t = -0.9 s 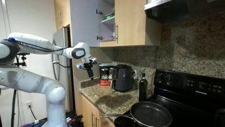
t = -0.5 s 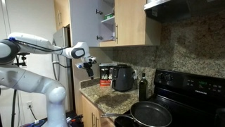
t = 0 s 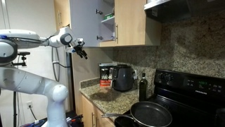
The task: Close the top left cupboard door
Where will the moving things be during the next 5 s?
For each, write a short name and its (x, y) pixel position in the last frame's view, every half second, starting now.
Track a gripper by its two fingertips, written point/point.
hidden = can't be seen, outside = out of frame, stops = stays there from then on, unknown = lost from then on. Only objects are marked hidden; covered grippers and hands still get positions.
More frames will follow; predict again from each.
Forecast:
wooden cupboard door: (85, 22) (85, 22) (85, 22) (85, 22) (85, 22) (85, 22) (85, 22) (85, 22) (86, 22) (94, 22) (100, 22)
black robot gripper: (87, 59)/(82, 58) (83, 53)/(79, 51) (78, 47)/(76, 45) (74, 41)/(73, 40) (72, 42)/(70, 41) (70, 43)/(68, 42) (70, 41)/(69, 40) (77, 40)/(76, 38) (82, 35)/(81, 34) (94, 32)/(92, 32) (97, 42)/(96, 41)

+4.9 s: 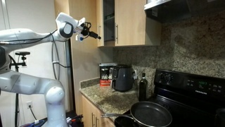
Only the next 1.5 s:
wooden cupboard door: (100, 22) (101, 22) (103, 22) (104, 22)
black robot gripper: (101, 38)/(99, 37) (86, 51)/(86, 49) (82, 49)/(81, 47) (85, 47)/(84, 45)

